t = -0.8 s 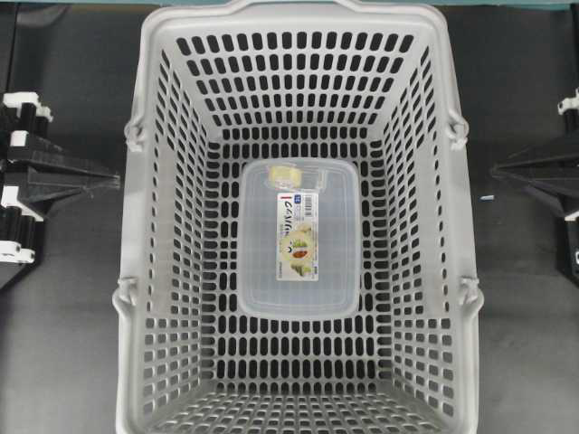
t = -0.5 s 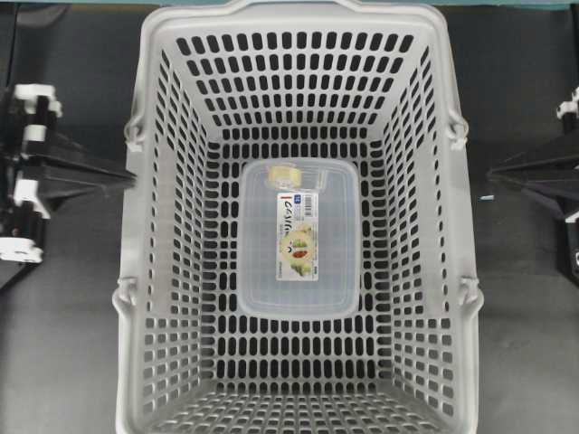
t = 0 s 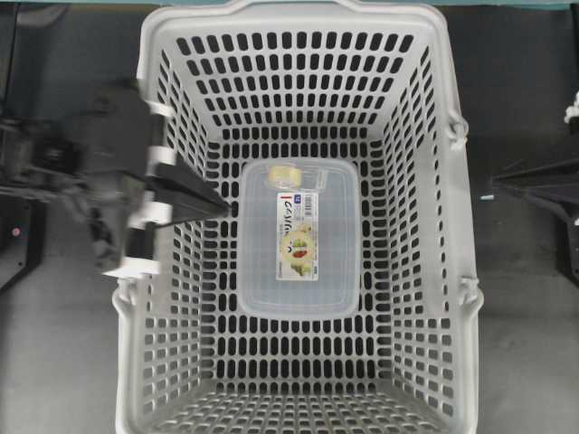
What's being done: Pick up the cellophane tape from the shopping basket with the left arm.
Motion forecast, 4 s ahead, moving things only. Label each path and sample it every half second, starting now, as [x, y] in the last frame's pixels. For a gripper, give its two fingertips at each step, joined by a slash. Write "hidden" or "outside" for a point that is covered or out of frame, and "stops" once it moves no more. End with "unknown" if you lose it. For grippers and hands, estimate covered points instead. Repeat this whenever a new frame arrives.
yellowish cellophane tape roll: [298, 247] [298, 247] [298, 247] [298, 247] [298, 247] [299, 245] [303, 241] [300, 224] [298, 225]
robot's left gripper: [237, 208]/[236, 214] [278, 218]/[278, 224] [299, 191]/[297, 250] [314, 204]/[311, 272] [310, 213]/[306, 277] [304, 228]/[300, 275] [309, 220]/[306, 262] [304, 202]/[301, 249] [302, 204]/[299, 251]
robot's right gripper: [525, 179]/[524, 164] [530, 206]/[524, 137] stops

